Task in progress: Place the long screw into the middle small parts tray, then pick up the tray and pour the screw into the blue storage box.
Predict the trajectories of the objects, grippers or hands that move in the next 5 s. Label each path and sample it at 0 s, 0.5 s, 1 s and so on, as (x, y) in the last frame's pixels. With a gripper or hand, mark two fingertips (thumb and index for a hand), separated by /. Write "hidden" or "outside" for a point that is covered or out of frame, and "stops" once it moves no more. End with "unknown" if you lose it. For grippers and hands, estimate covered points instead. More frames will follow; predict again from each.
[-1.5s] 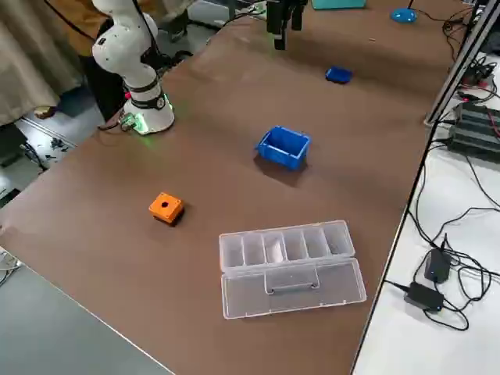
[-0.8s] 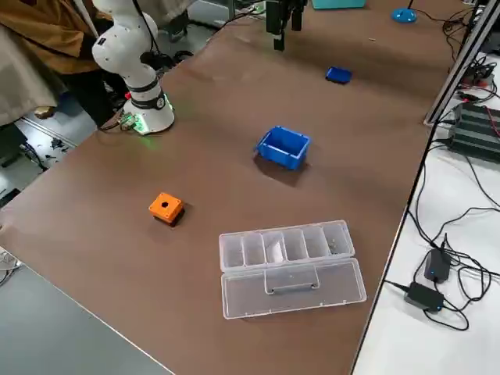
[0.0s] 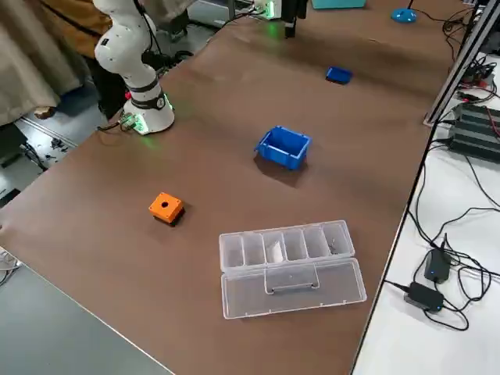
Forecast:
left gripper: (289, 37)/(291, 34) (284, 41)/(286, 38) (279, 46)/(281, 43) (276, 48)/(278, 45) (276, 46)/(277, 43) (275, 46)/(276, 43) (274, 47)/(275, 44) (272, 48)/(273, 45) (271, 49)/(272, 46) stops
hand on the left: outside outside outside (144, 29)/(140, 39) (83, 59)/(81, 66) (34, 84)/(32, 89) outside outside outside outside outside

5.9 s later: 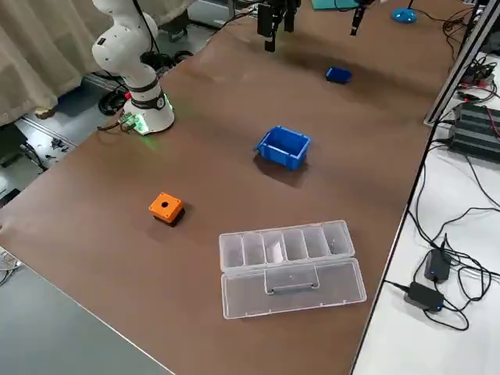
long metal screw: (352, 35) (346, 49) (339, 63) (342, 70) hidden hidden hidden hidden hidden hidden hidden
left gripper: (270, 51)/(270, 48) (268, 51)/(270, 48) (267, 51)/(269, 48) (267, 54)/(268, 51) (284, 62)/(285, 58) (305, 70)/(306, 67) (327, 79)/(327, 75) stops
right gripper: (352, 35)/(353, 34) (346, 49)/(346, 48) (339, 63)/(340, 62) (341, 71)/(342, 70) outside outside outside outside outside outside outside

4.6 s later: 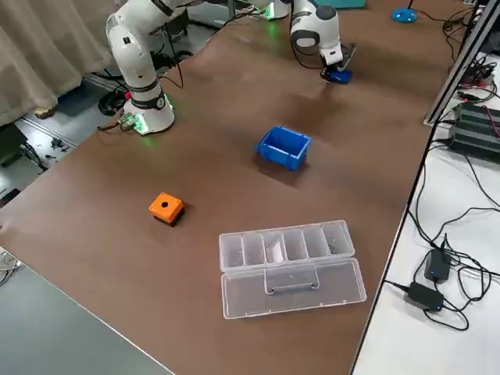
small blue parts tray: (338, 75) (338, 75) (338, 75) (339, 75) (342, 74) (350, 73) (363, 71) (357, 84) (335, 107) (300, 135) (289, 139)
left gripper: (327, 80)/(328, 73) (329, 81)/(330, 74) (330, 81)/(331, 75) (331, 81)/(332, 76) (333, 79)/(334, 75) (341, 77)/(342, 73) (353, 73)/(354, 70) (350, 85)/(350, 82) (330, 109)/(331, 106) (299, 138)/(300, 135) (290, 143)/(290, 140)

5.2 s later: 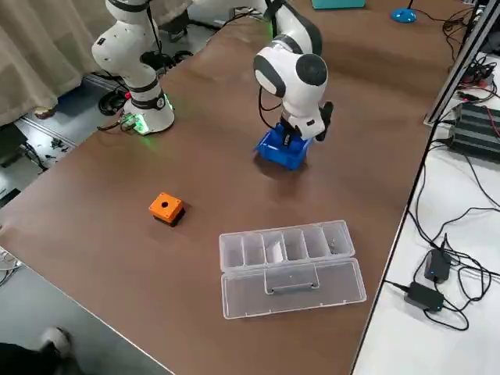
small blue parts tray: (285, 141) (283, 142) (284, 142) (285, 142) (286, 141) (287, 140) (287, 139) (287, 139) (290, 133) (299, 119) (307, 105)
left gripper: (286, 145)/(287, 141) (285, 145)/(286, 141) (286, 143)/(287, 140) (288, 141)/(289, 138) (291, 138)/(292, 136) (293, 136)/(294, 133) (292, 134)/(294, 132) (291, 132)/(293, 131) (293, 126)/(295, 124) (300, 113)/(302, 111) (307, 100)/(310, 98)

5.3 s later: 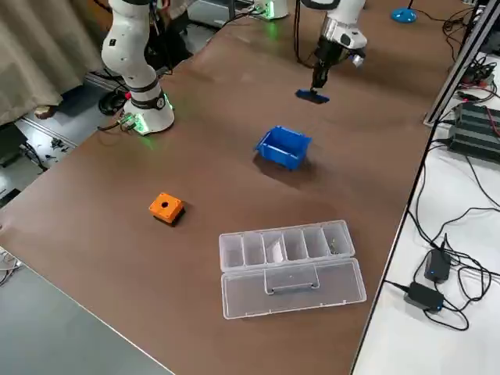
small blue parts tray: (312, 96) (330, 73) (344, 55) (340, 60) (337, 64) (339, 68) (341, 72) stops
left gripper: (312, 92)/(314, 91) (325, 72)/(327, 69) (335, 57)/(336, 53) (333, 63)/(333, 59) (331, 68)/(332, 64) (332, 72)/(333, 68) (334, 77)/(334, 73) (334, 80)/(334, 75) (336, 81)/(337, 75) (336, 80)/(336, 75) (318, 79)/(320, 75)

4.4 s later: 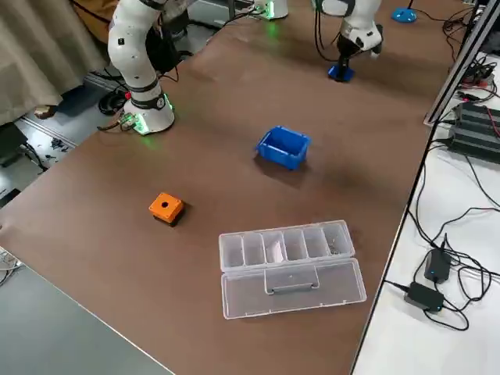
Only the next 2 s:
left gripper: (339, 80)/(340, 75) (321, 79)/(323, 75) (305, 75)/(306, 71) (288, 69)/(290, 66) (272, 64)/(274, 60)

